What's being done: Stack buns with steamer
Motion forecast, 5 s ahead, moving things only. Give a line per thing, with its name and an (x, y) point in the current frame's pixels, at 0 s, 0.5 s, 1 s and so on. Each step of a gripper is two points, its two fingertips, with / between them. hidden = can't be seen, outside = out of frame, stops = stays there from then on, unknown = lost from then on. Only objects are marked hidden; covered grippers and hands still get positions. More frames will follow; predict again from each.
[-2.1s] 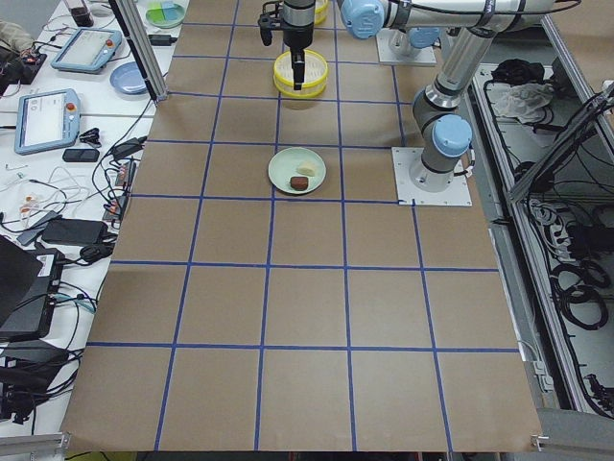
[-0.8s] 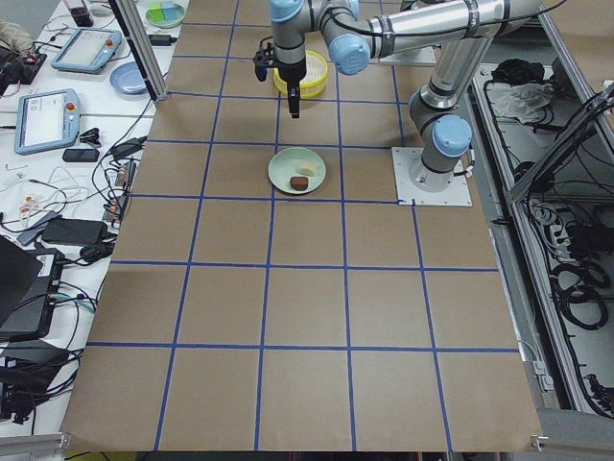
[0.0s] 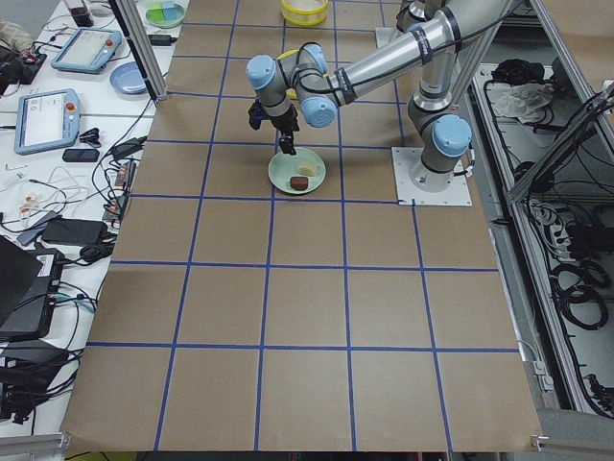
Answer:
white bun: (306, 168) (306, 168) (306, 168) (304, 166) (296, 156) (286, 128) (276, 88) hidden hidden hidden hidden
left gripper: (288, 156)/(293, 153) (291, 163)/(296, 159) (294, 171)/(300, 164) (295, 174)/(302, 167) (288, 161)/(294, 154) (278, 132)/(284, 126) (270, 92)/(274, 87) (278, 86)/(283, 80) (287, 79)/(292, 73) (289, 80)/(294, 73) (287, 84)/(291, 78)

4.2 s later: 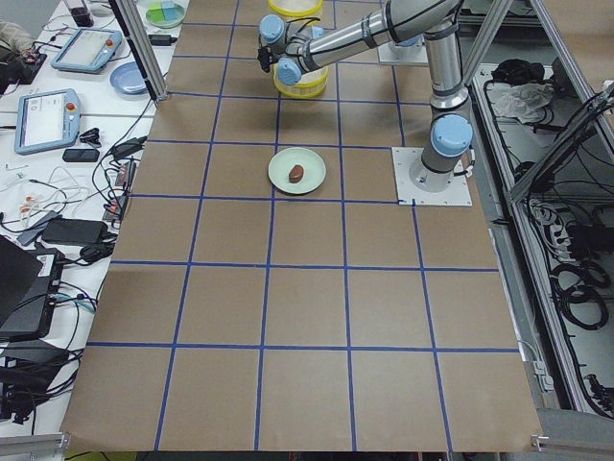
brown bun: (296, 174) (296, 174) (296, 174) (296, 174) (296, 174) (296, 174) (296, 174) (296, 173) (288, 157) (281, 141) (275, 128)
yellow steamer basket: (296, 2) (297, 11) (298, 19) (299, 29) (299, 47) (299, 52) (300, 56) stops
left gripper: (291, 77)/(296, 70) (288, 82)/(293, 75) (286, 86)/(290, 80) (282, 96)/(286, 90) (275, 128)/(279, 123) (279, 157)/(285, 153) (282, 176)/(290, 171) (286, 181)/(294, 171) (280, 164)/(288, 155) (275, 147)/(282, 139) (272, 127)/(278, 120)
right gripper: outside outside outside (293, 18)/(293, 14) (295, 33)/(295, 29) (295, 39)/(295, 35) (295, 43)/(295, 39) (296, 43)/(296, 39) (297, 42)/(297, 38) stops

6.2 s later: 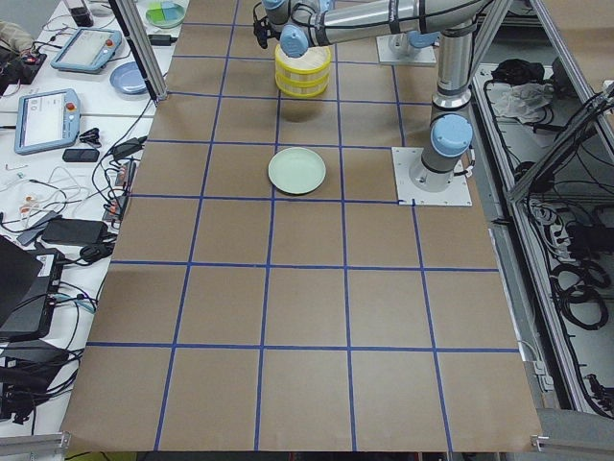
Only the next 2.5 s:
left gripper: (286, 52)/(292, 45) (295, 59)/(300, 52) (289, 64)/(294, 58) (281, 69)/(285, 63) (277, 75)/(279, 69) (278, 84)/(279, 78)

